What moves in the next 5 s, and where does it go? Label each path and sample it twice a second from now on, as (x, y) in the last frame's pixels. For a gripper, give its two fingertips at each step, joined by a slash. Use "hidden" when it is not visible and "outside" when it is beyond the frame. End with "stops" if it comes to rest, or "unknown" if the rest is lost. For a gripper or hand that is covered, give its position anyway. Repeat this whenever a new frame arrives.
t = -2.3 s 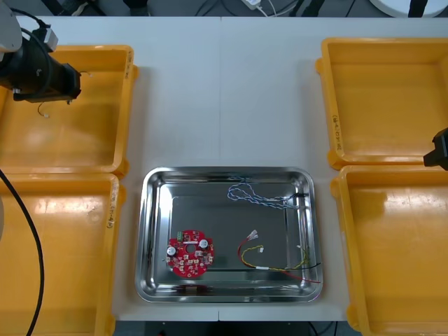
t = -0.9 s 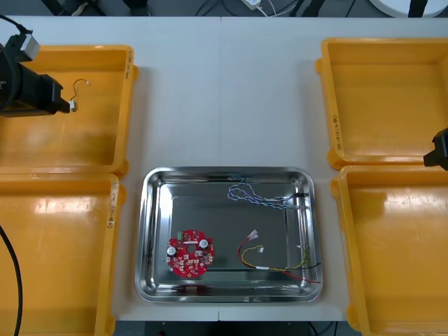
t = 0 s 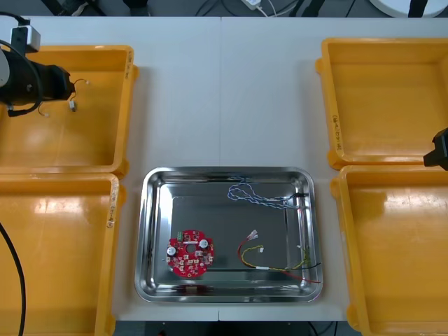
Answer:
left gripper: (74, 91)/(48, 92) (83, 104)/(57, 104) (83, 104)/(57, 104) (80, 106)/(55, 106) (77, 108)/(52, 108) (74, 107)/(49, 109) (71, 102)/(46, 105) (69, 97)/(42, 102) (68, 94)/(41, 100) (69, 93)/(43, 99) (71, 93)/(45, 99)

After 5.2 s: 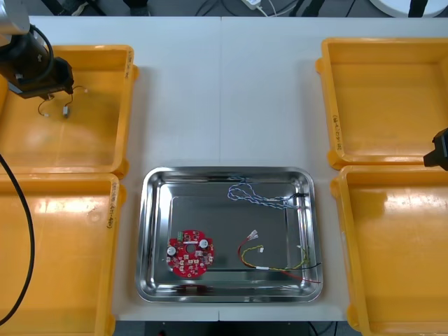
small silver motor with wire lead: (72, 102) (72, 102) (75, 100) (78, 98) (81, 96) stops
left gripper: (71, 92)/(46, 99) (82, 98)/(57, 105) (83, 98)/(59, 104) (82, 96)/(60, 102) (81, 95)/(61, 100) (82, 83)/(58, 89) (89, 69)/(63, 78) (98, 98)/(72, 106) (94, 132)/(67, 136) (103, 150)/(76, 152) (148, 171)/(121, 169)

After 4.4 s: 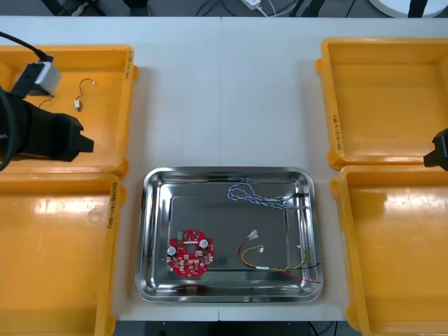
left gripper: (93, 146)/(65, 148) (141, 166)/(114, 165) (175, 192)/(149, 188) (207, 228)/(183, 220) (221, 251)/(195, 242) (212, 257)/(188, 246) (179, 212)/(154, 206) (146, 167)/(119, 167) (81, 141)/(53, 142) (70, 142)/(42, 143) (59, 142)/(31, 144)

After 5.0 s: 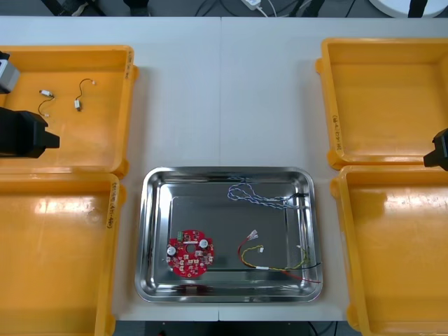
left gripper: (59, 142)/(31, 144) (55, 142)/(26, 144) (50, 142)/(21, 144) (42, 140)/(14, 143) (33, 139)/(5, 142) stops

